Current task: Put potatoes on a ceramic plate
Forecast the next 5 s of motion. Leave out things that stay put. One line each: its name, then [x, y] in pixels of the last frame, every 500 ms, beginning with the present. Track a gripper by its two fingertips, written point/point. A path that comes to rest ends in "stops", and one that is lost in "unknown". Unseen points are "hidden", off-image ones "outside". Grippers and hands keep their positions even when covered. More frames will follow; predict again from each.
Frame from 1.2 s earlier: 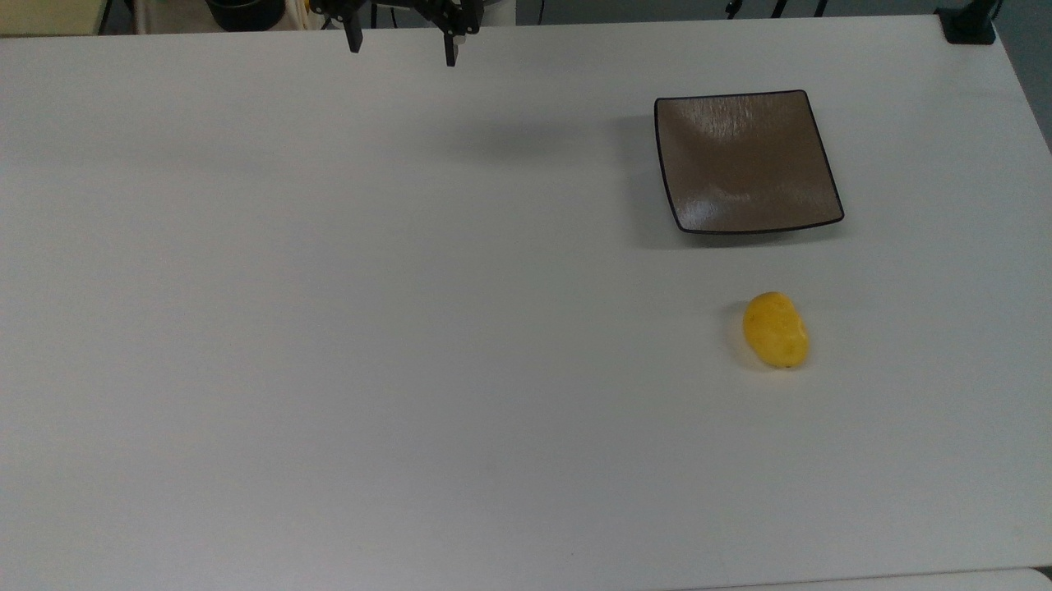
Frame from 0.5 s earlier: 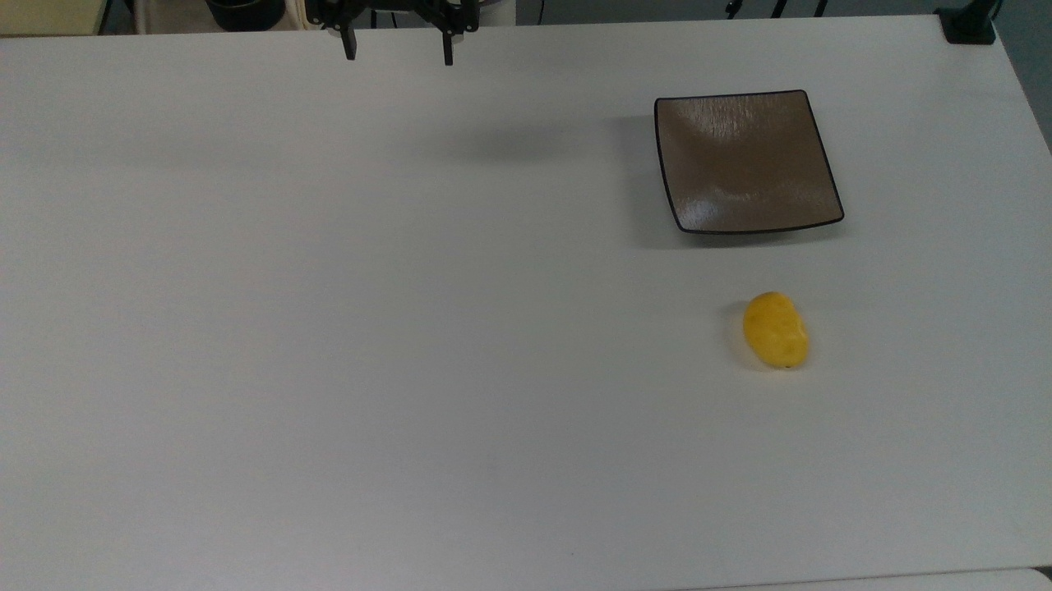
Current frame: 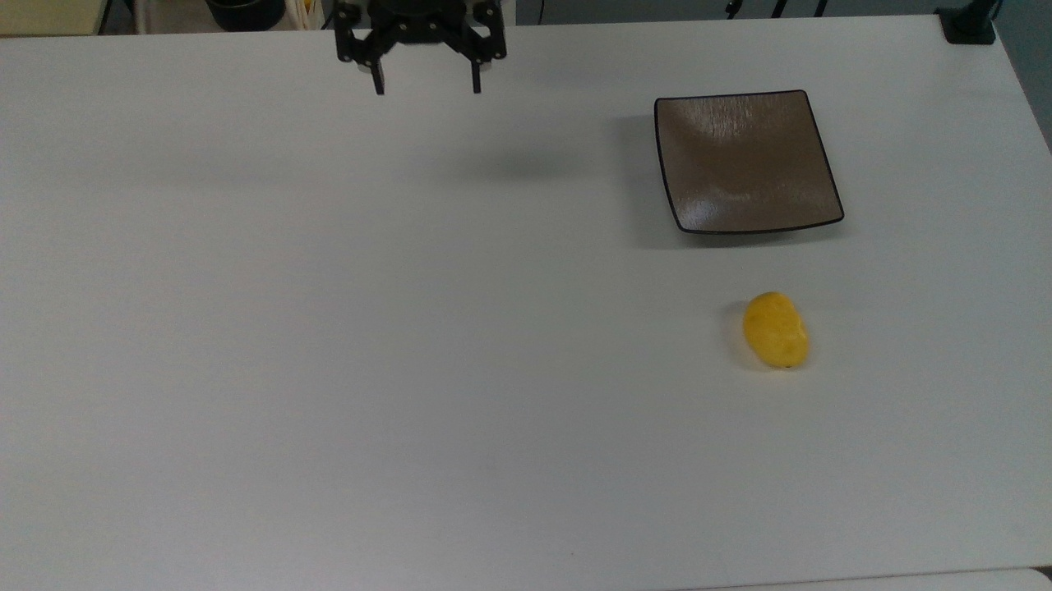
yellow potato: [776, 330] [776, 330] [776, 330] [776, 330] [776, 330] [776, 330] [778, 331] [782, 331] [778, 281] [763, 192] [753, 148]
gripper: [384, 88]/[471, 86] [488, 174]/[575, 168] [635, 253]/[719, 237] [698, 290]/[780, 274] [727, 320]/[805, 309] [741, 333]/[815, 320] [745, 343]/[803, 332] [755, 344]/[805, 334] [756, 297]/[811, 286] [734, 202]/[786, 191] [730, 151]/[776, 136]

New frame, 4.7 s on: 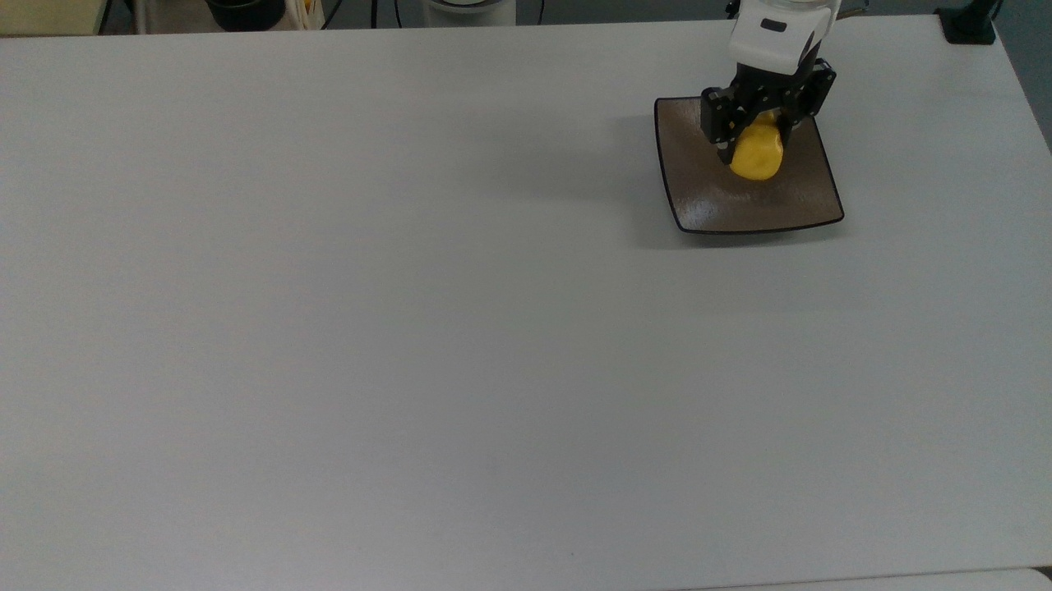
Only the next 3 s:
yellow potato: [758, 144] [748, 151] [762, 166] [743, 157] [735, 153] [765, 160] [747, 156]
gripper: [731, 159]/[779, 145] [722, 162]/[769, 146] [713, 159]/[776, 138] [644, 121]/[713, 108] [503, 89]/[584, 94] [396, 72]/[479, 79] [379, 70]/[461, 75]

